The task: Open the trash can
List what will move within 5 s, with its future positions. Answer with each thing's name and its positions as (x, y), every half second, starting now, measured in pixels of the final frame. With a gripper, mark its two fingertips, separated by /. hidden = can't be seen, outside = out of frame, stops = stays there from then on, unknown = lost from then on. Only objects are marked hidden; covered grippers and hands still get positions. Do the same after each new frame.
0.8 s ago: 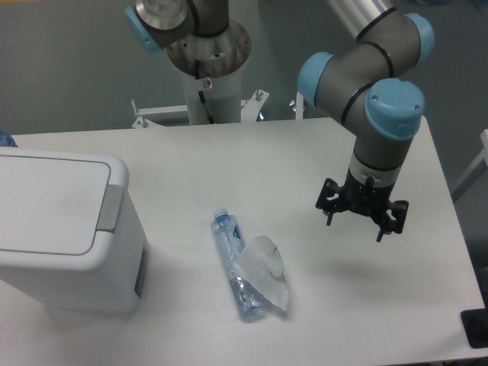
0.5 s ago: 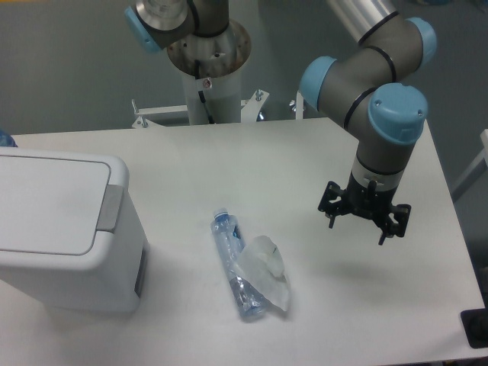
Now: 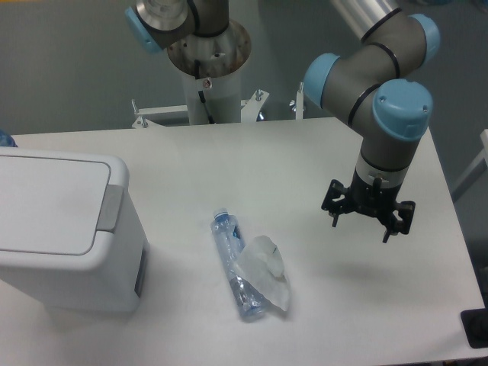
gripper: (386, 235)/(339, 221) (370, 248)/(319, 237) (303, 256)/(248, 247) (228, 240)/(168, 229) (194, 226)/(135, 215) (185, 225)/(127, 214) (177, 227)/(119, 216) (177, 227)/(120, 216) (178, 227)/(120, 215) (233, 251)/(175, 248) (324, 245)/(270, 242)

